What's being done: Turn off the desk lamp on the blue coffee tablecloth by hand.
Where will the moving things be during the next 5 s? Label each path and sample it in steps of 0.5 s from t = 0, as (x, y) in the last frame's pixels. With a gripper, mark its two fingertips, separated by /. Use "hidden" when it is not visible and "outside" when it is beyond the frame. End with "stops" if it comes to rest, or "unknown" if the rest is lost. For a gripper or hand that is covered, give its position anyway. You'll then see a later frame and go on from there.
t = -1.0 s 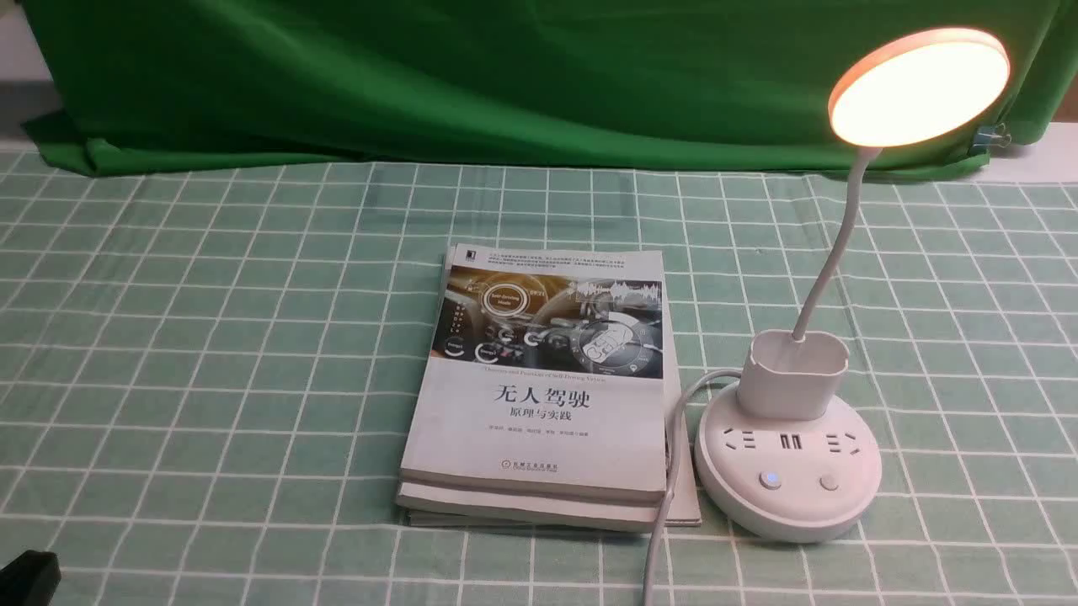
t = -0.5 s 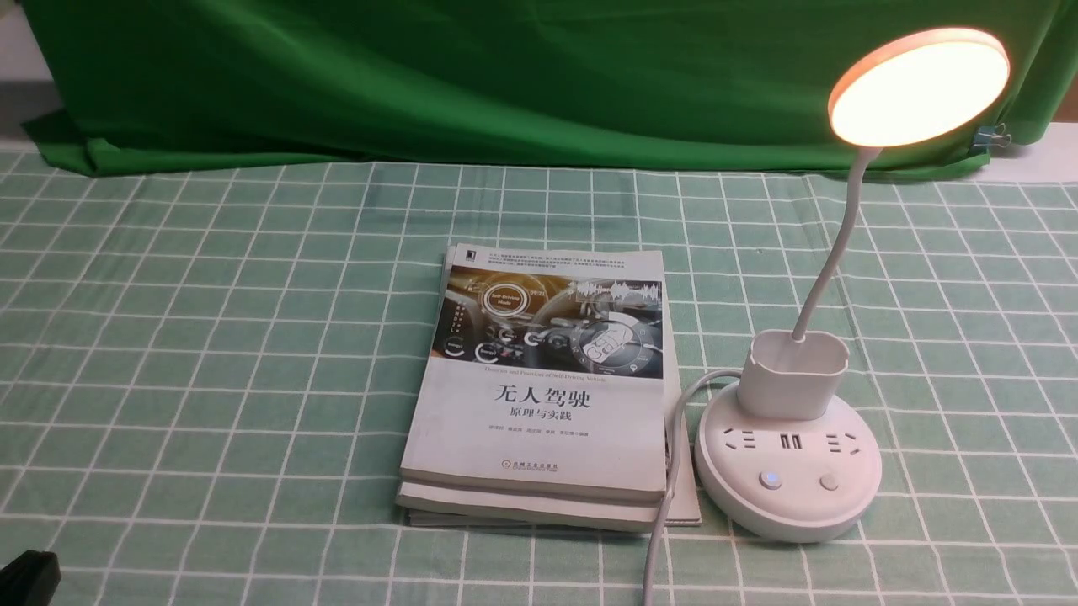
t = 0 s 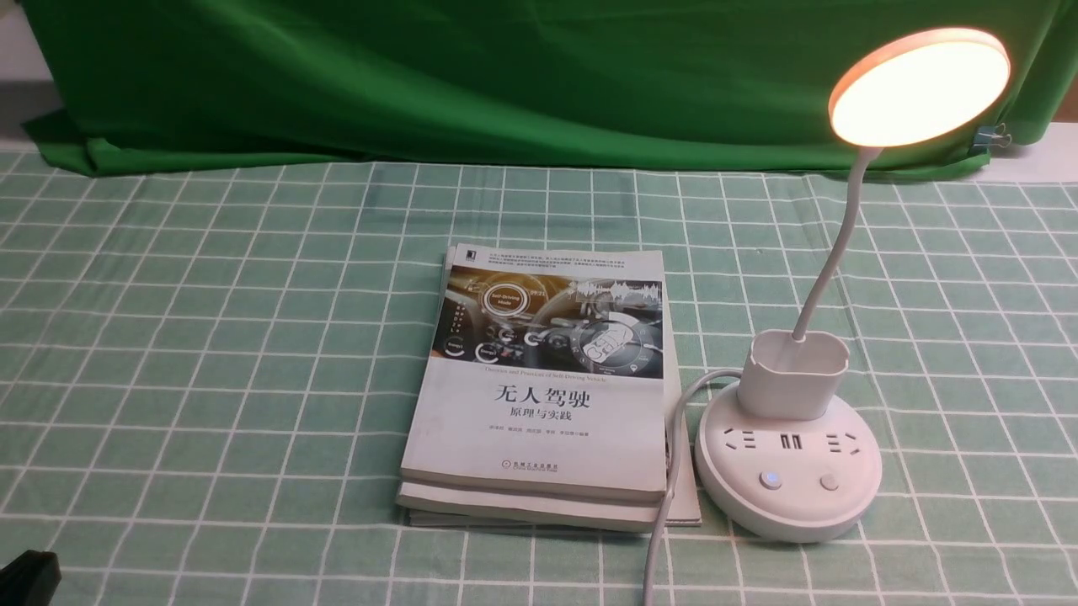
robot's right gripper: outside outside (979, 479)/(985, 478) (833, 462)/(837, 461) (827, 471)/(832, 470) (829, 475)/(833, 474) (827, 476)/(831, 475) (834, 447)/(838, 446) (825, 473)/(829, 472) (902, 467)/(907, 466) (1024, 507)/(1034, 505)

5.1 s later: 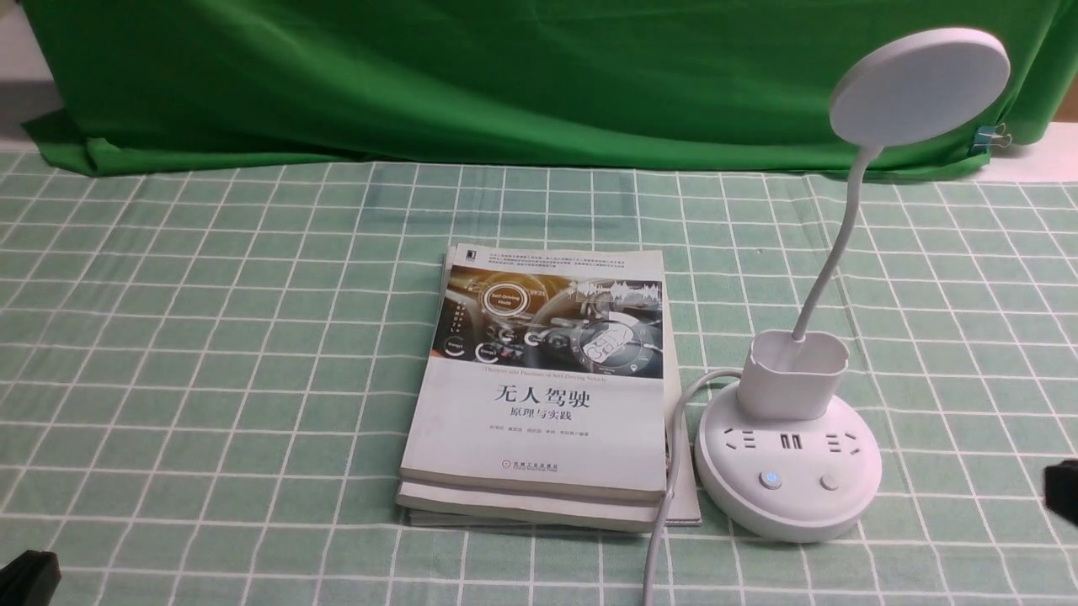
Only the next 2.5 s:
robot's right gripper: (1049, 497)/(1060, 494) outside outside outside stops

